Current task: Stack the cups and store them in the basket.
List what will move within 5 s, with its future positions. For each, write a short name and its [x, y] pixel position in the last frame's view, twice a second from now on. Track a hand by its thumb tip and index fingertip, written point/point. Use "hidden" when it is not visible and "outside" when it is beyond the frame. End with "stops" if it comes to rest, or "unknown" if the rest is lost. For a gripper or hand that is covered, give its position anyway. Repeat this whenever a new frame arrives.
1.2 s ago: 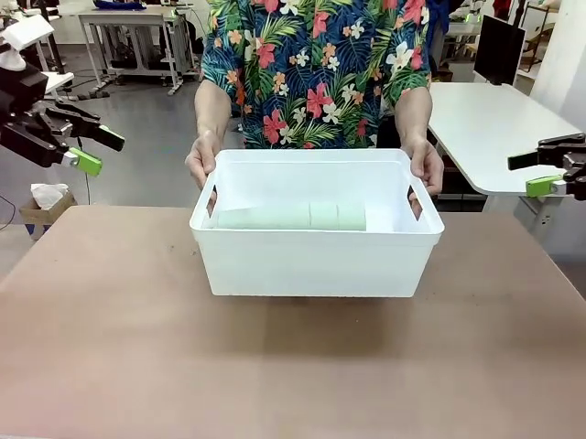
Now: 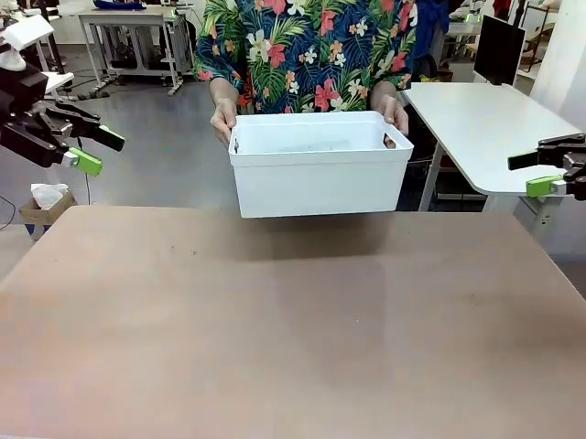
white plastic basket: [320, 163] [338, 155] [364, 146] [412, 125] [457, 95] [475, 91] [493, 86] [512, 92] [516, 103] [512, 110] [512, 110]
stack of pale green cups: [304, 159] [320, 149] [347, 138] hidden hidden hidden hidden hidden hidden hidden hidden
hand on the left: [232, 125]/[230, 140] [255, 126]/[261, 144] [293, 125]/[305, 144] [371, 110]/[383, 124] [443, 86]/[452, 98] [471, 81]/[479, 92] [500, 77]/[506, 86] [526, 83]/[533, 92] [529, 94]/[536, 103] [523, 102]/[530, 112] [514, 111]/[516, 122]
hand on the right: [389, 121]/[402, 133] [390, 109]/[404, 117] [401, 98]/[414, 102] [425, 81]/[437, 83] [444, 55]/[454, 58] [456, 54]/[464, 55] [468, 53]/[474, 53] [483, 60]/[490, 61] [485, 70]/[493, 72] [482, 75]/[490, 78] outside

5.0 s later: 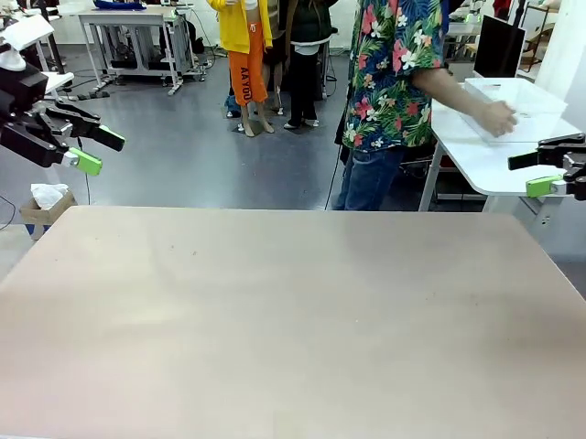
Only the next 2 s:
hand on the left: [514, 111]/[516, 122] [434, 146]/[432, 155] [383, 165]/[379, 172] [374, 162]/[370, 168] [368, 162]/[363, 167]

